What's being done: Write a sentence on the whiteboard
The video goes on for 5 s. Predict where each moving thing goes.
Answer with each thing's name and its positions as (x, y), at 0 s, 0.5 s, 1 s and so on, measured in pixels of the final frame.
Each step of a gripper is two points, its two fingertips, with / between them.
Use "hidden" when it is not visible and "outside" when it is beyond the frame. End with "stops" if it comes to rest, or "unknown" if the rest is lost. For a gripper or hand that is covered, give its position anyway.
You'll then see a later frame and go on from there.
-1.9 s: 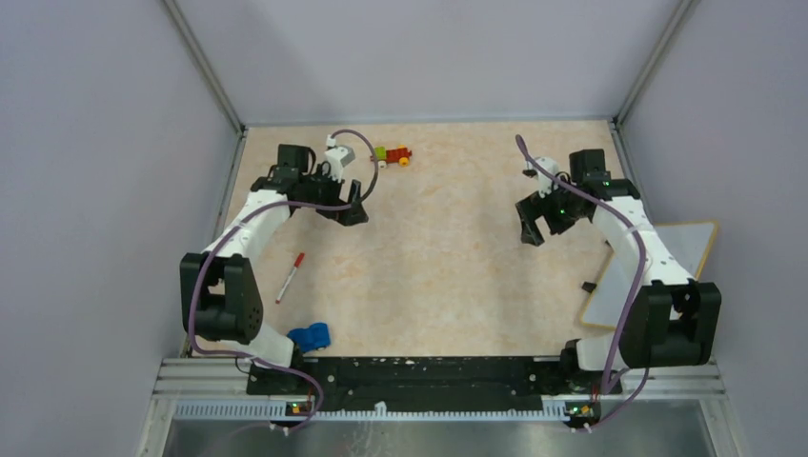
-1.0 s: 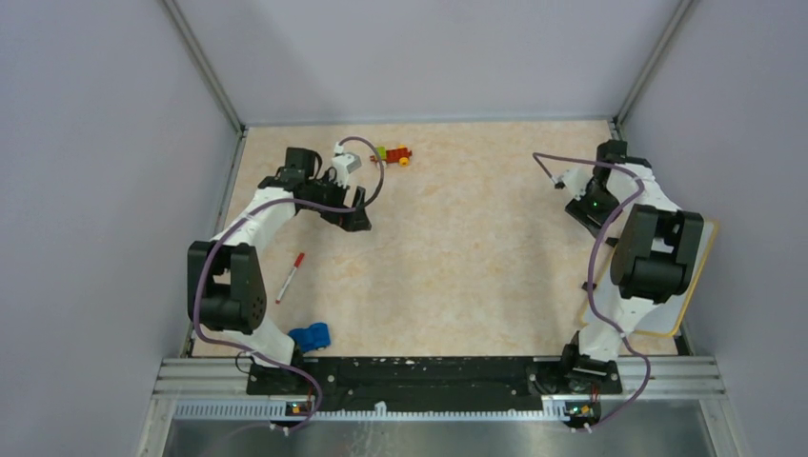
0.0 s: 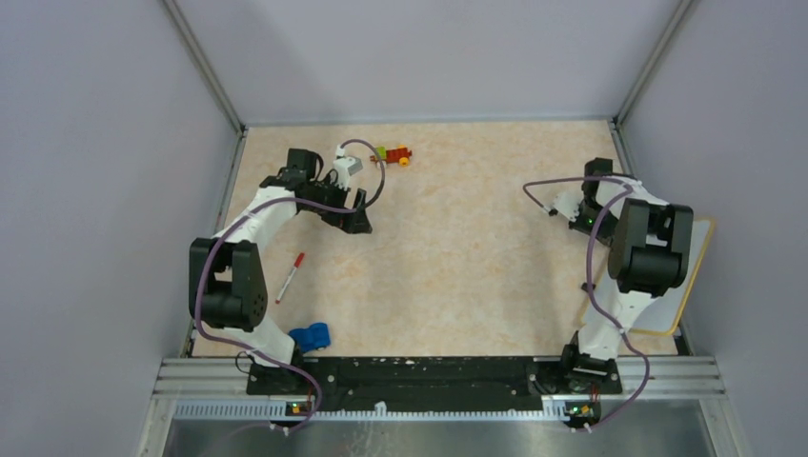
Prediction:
yellow-framed whiteboard: (646, 271) (590, 246) (534, 225) (500, 220) (500, 220) (500, 220) (500, 220) (500, 220) (500, 218) (500, 208) (501, 198)
robot's left gripper: (351, 218)/(371, 229) (350, 217)/(371, 228) (325, 211)/(349, 215) (317, 210)/(342, 212) (316, 208)/(341, 210) (310, 204)/(337, 205) (304, 199)/(333, 200) stops
robot's right gripper: (605, 243)/(607, 240) (549, 232)/(549, 228) (472, 228)/(470, 225) (440, 242)/(437, 240) (440, 256)/(424, 234) (434, 237)/(445, 220) (467, 273)/(485, 267) (473, 275)/(494, 271) (485, 270)/(498, 268) (499, 260)/(509, 258) (510, 242)/(515, 241)

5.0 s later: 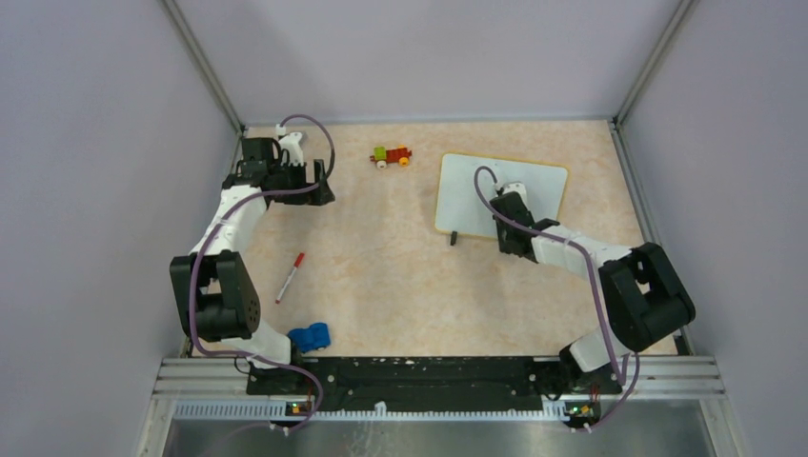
yellow-framed whiteboard: (501, 198) (484, 197) (428, 217) (416, 233) (434, 247) (444, 262) stops
white marker pen: (290, 278) (290, 278) (290, 278) (290, 278) (290, 278) (290, 278) (290, 278) (297, 247) (317, 180) (343, 145) (353, 146)
red marker cap: (299, 260) (299, 260) (299, 260) (299, 260) (299, 260) (299, 260) (299, 260) (305, 228) (318, 157) (334, 120) (341, 120)
robot's left gripper: (305, 196)/(333, 197) (300, 196)/(329, 197) (282, 202)/(310, 202) (279, 241)/(301, 246) (284, 253)/(304, 260) (297, 255)/(314, 262) (303, 257)/(308, 259) (310, 231)/(311, 231) (320, 146)/(321, 147) (330, 106)/(331, 106) (337, 110)/(337, 110)
robot's right gripper: (510, 242)/(515, 241) (499, 235)/(503, 234) (455, 244)/(458, 242) (451, 256)/(454, 253) (469, 270)/(472, 267) (483, 283)/(485, 280) (478, 293)/(491, 273) (468, 274)/(483, 246) (448, 228)/(464, 199) (397, 176)/(410, 157) (360, 168)/(371, 154)

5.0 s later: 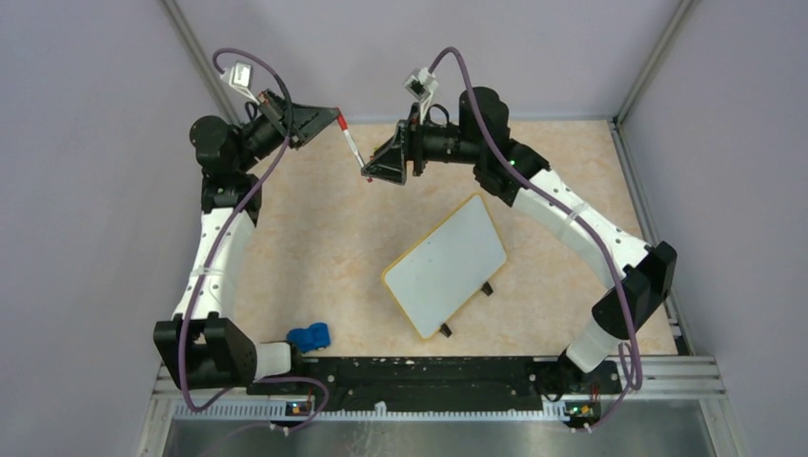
white marker pen: (353, 146) (353, 146) (380, 170) (416, 199) (415, 206) (412, 206) (413, 203) (416, 198) (419, 192) (425, 192) (432, 194)
red marker cap: (341, 120) (341, 120) (361, 150) (393, 192) (391, 204) (388, 206) (388, 203) (388, 199) (390, 195) (395, 195) (401, 198)
robot's left gripper: (337, 110)/(337, 110) (336, 108)/(336, 108) (333, 123)/(341, 125) (370, 164)/(378, 169) (394, 199)/(398, 201) (402, 206)/(404, 208) (403, 205)/(403, 205) (392, 198)/(392, 199) (393, 197)/(393, 198) (402, 198)/(401, 198) (407, 200)/(407, 201)
robot's right gripper: (361, 171)/(372, 155) (354, 166)/(355, 165) (387, 187)/(387, 186) (435, 205)/(436, 204) (441, 211)/(441, 209) (438, 208)/(439, 206) (431, 230)/(435, 194) (444, 205)/(452, 180) (431, 202)/(433, 192) (420, 197)/(422, 193) (418, 194)/(419, 191)

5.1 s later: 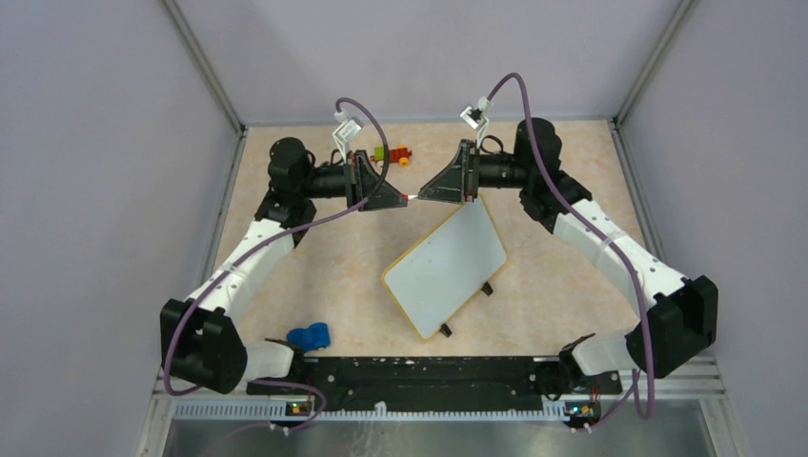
white marker pen: (434, 194) (434, 194) (434, 194) (441, 196) (460, 204) (479, 212) (480, 230) (478, 238) stops
red marker cap: (403, 198) (403, 197) (402, 198) (401, 197) hidden hidden hidden hidden hidden (333, 249) (333, 249)
robot's left gripper: (407, 200)/(407, 200) (407, 199)/(407, 200) (407, 200)/(407, 201) (386, 187)/(386, 188) (356, 176)/(357, 176) (333, 233)/(334, 234) (332, 251)/(334, 252) (331, 252)/(336, 256) (331, 242)/(347, 252) (375, 198)/(386, 207) (410, 220)/(414, 225)
robot's right gripper: (418, 194)/(419, 191) (417, 196)/(419, 193) (417, 196)/(418, 195) (437, 181)/(438, 181) (469, 178)/(470, 177) (480, 211)/(481, 210) (482, 230)/(482, 229) (478, 236)/(479, 235) stops

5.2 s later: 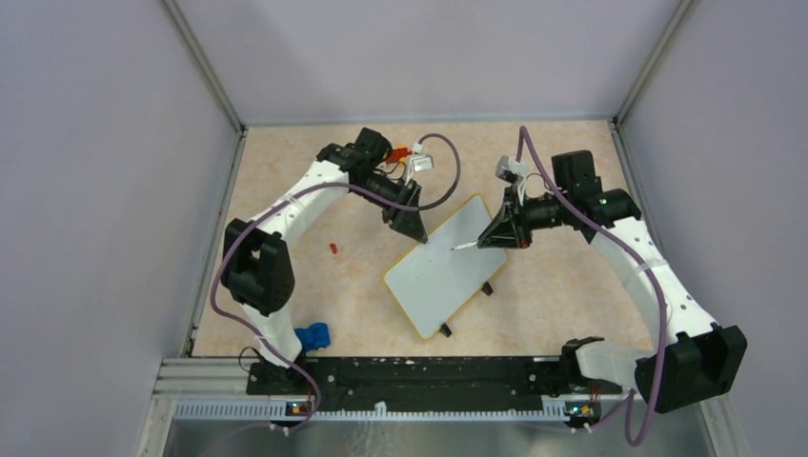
yellow-framed whiteboard: (446, 266) (442, 277) (439, 284) (438, 285) (438, 285) (438, 285) (438, 285) (436, 280) (427, 264) (417, 248) (414, 244)
white marker pen: (477, 244) (478, 250) (478, 254) (478, 248) (482, 231) (487, 220) (487, 215) (487, 215) (487, 215) (486, 213) (508, 195)
robot's left gripper: (423, 234)/(426, 239) (428, 249)/(428, 249) (426, 249)/(428, 251) (381, 155)/(391, 177) (378, 204)/(378, 226) (423, 245)/(419, 260) (430, 281)/(428, 285) (433, 283)/(434, 284) (418, 253)/(418, 253) (391, 207)/(399, 210) (396, 156)/(398, 184)
robot's right gripper: (478, 242)/(478, 240) (480, 249)/(480, 247) (480, 254)/(480, 253) (478, 246)/(477, 245) (483, 228)/(483, 226) (489, 216)/(489, 215) (488, 213)/(488, 212) (488, 212)/(488, 211) (488, 212)/(488, 211) (488, 212)/(488, 211) (506, 196)/(506, 195)

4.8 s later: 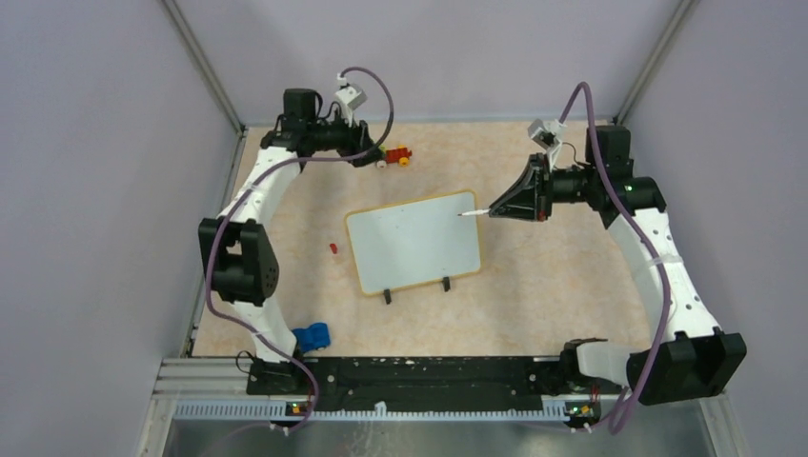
yellow-framed whiteboard: (414, 244) (414, 244) (414, 244) (416, 244) (418, 244) (418, 244) (418, 244) (418, 244) (424, 247) (440, 258) (442, 260)
white marker pen: (486, 212) (521, 185) (534, 176) (534, 178) (534, 178) (534, 176) (521, 180) (496, 199) (493, 205) (483, 220) (469, 244)
robot's left gripper: (376, 144)/(386, 156) (426, 238)/(415, 263) (454, 281)/(439, 295) (454, 285)/(449, 289) (464, 286)/(464, 286) (487, 282)/(471, 299) (406, 175)/(416, 191) (394, 197)/(401, 202) (406, 220)/(407, 220) (424, 231)/(424, 231) (411, 223)/(417, 228)
robot's right gripper: (489, 209)/(489, 208) (527, 180)/(527, 179) (537, 176)/(537, 175) (536, 178)/(537, 177) (536, 179)/(537, 178) (538, 176)/(538, 175) (521, 181)/(522, 180) (493, 198)/(494, 197) (492, 202)/(493, 201) (483, 217)/(484, 215) (471, 243)/(471, 241)

